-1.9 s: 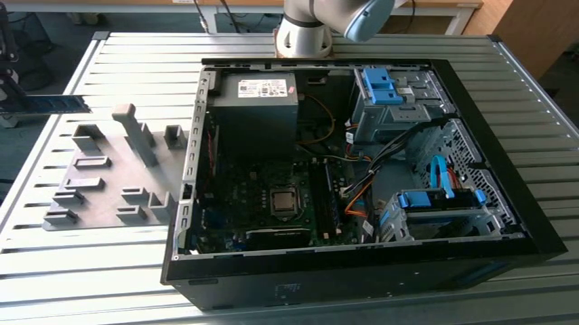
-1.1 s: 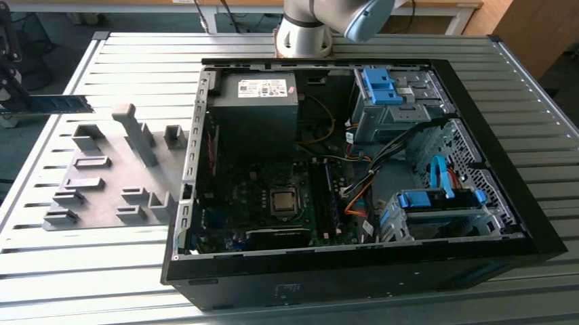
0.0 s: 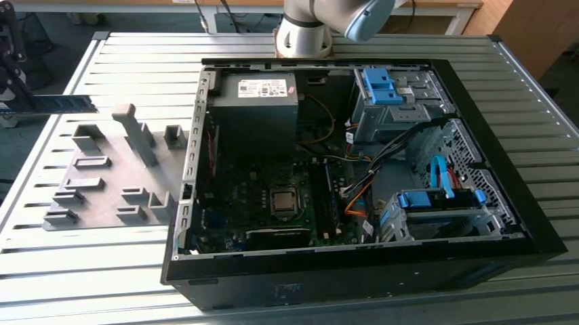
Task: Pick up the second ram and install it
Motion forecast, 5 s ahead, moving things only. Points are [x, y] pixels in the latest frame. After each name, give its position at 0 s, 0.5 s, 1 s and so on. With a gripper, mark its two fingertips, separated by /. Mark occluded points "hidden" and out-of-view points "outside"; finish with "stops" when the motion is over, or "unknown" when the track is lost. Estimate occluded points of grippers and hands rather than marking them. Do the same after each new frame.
blue RAM module: [28, 105] [30, 105] [33, 105] [35, 105] [37, 105] [39, 105] [42, 105] [46, 104] [50, 104] [54, 104] [58, 104]
gripper: [43, 120]/[41, 123] [44, 120]/[43, 123] [46, 120]/[45, 123] [48, 120]/[47, 122] [51, 120]/[49, 122] [53, 120]/[52, 122] [56, 120]/[55, 122] [59, 120]/[58, 122] [63, 120]/[62, 122] [67, 120]/[65, 122] [70, 120]/[69, 122]

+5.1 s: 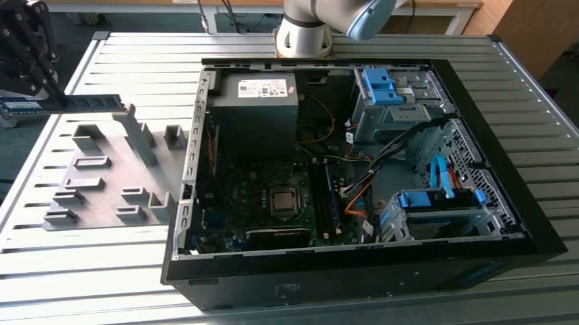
blue RAM module: [59, 104] [63, 104] [66, 104] [70, 104] [74, 104] [77, 104] [81, 104] [84, 104] [89, 104] [93, 104] [97, 103]
gripper: [70, 120]/[69, 122] [74, 120]/[73, 122] [77, 120]/[76, 122] [80, 119]/[79, 122] [84, 119]/[83, 122] [87, 119]/[86, 122] [90, 119]/[89, 122] [93, 119]/[92, 122] [96, 119]/[95, 122] [100, 119]/[99, 122] [104, 119]/[103, 122]

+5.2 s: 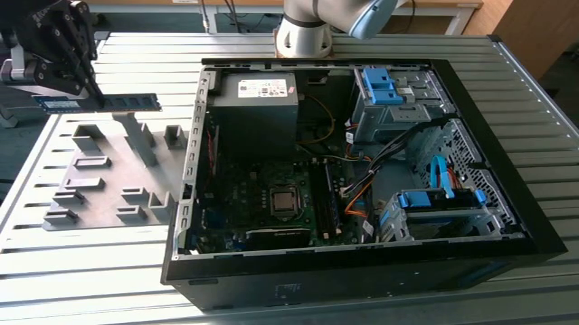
blue RAM module: [99, 103] [103, 103] [106, 103] [110, 103] [115, 103] [119, 103] [124, 103] [128, 103] [132, 103] [137, 102] [141, 102]
gripper: [105, 119]/[104, 122] [108, 119]/[107, 121] [112, 119]/[111, 121] [116, 119]/[115, 121] [120, 119]/[119, 121] [124, 119]/[123, 121] [128, 119]/[127, 121] [132, 119]/[131, 121] [136, 119]/[135, 121] [140, 118]/[140, 121] [144, 118]/[144, 121]

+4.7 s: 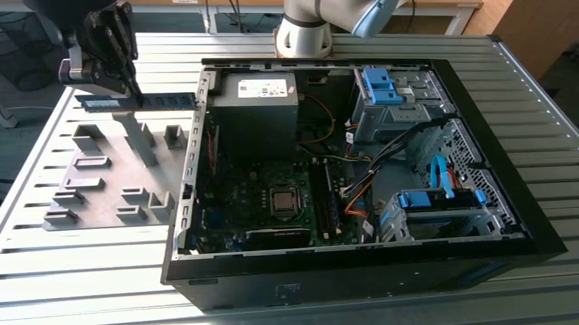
blue RAM module: [138, 102] [143, 102] [147, 102] [151, 102] [156, 102] [160, 102] [164, 102] [169, 102] [173, 101] [177, 101] [180, 101]
gripper: [142, 118]/[141, 121] [146, 118]/[145, 121] [150, 118]/[149, 121] [154, 118]/[153, 121] [158, 118]/[158, 121] [163, 118]/[162, 120] [167, 118]/[166, 120] [171, 118]/[171, 120] [175, 118]/[174, 120] [178, 118]/[177, 120] [181, 118]/[180, 120]

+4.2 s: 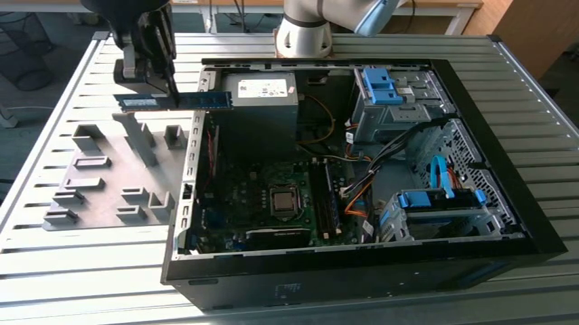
blue RAM module: [175, 101] [178, 101] [181, 101] [184, 101] [188, 101] [191, 101] [195, 101] [199, 101] [203, 101] [206, 101] [211, 101]
gripper: [176, 118]/[176, 120] [179, 118]/[179, 120] [182, 118]/[181, 120] [184, 118]/[184, 120] [187, 118]/[187, 120] [190, 118]/[190, 120] [194, 117]/[193, 120] [197, 117]/[197, 120] [201, 117]/[201, 120] [205, 117]/[204, 120] [209, 117]/[208, 120]

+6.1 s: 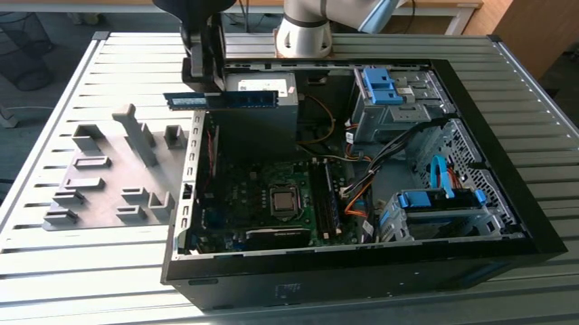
blue RAM module: [223, 100] [227, 100] [232, 100] [237, 100] [244, 100] [250, 100] [257, 99] [264, 99] [271, 99] [280, 99] [285, 99]
gripper: [219, 117]/[219, 120] [224, 117]/[224, 119] [228, 117]/[228, 119] [233, 117]/[233, 119] [239, 117]/[239, 119] [246, 117]/[246, 119] [252, 116]/[252, 119] [259, 116]/[259, 119] [265, 116]/[265, 119] [273, 116]/[273, 118] [281, 116]/[282, 118]

